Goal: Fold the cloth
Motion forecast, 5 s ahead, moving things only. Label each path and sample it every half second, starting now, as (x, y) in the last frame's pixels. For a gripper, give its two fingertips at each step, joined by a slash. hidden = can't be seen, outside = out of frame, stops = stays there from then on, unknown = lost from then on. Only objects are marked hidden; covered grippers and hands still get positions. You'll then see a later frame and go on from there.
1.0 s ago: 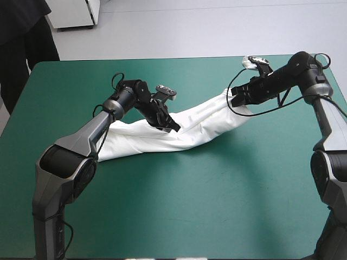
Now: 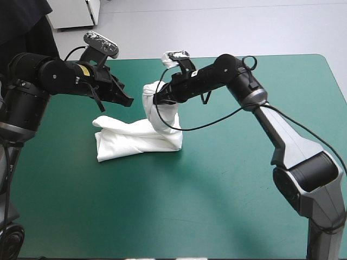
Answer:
white cloth: (146, 128) (141, 132) (136, 135) (133, 137) (133, 137) (133, 137) (133, 137) (133, 137) (135, 137) (163, 128) (237, 112)
left gripper: (131, 103)/(124, 87) (127, 108)/(120, 89) (123, 112)/(117, 92) (119, 115)/(113, 93) (114, 117)/(109, 94) (111, 121)/(106, 97) (111, 121)/(107, 97) (112, 122)/(108, 98) (112, 122)/(108, 98) (110, 123)/(106, 98) (110, 123)/(106, 98)
right gripper: (155, 101)/(155, 97) (139, 110)/(141, 105) (123, 120)/(126, 112) (129, 113)/(132, 103) (163, 101)/(164, 89) (187, 122)/(182, 110) (178, 130)/(175, 117) (168, 132)/(167, 120) (163, 134)/(164, 125) (194, 126)/(194, 122) (269, 112)/(269, 108)

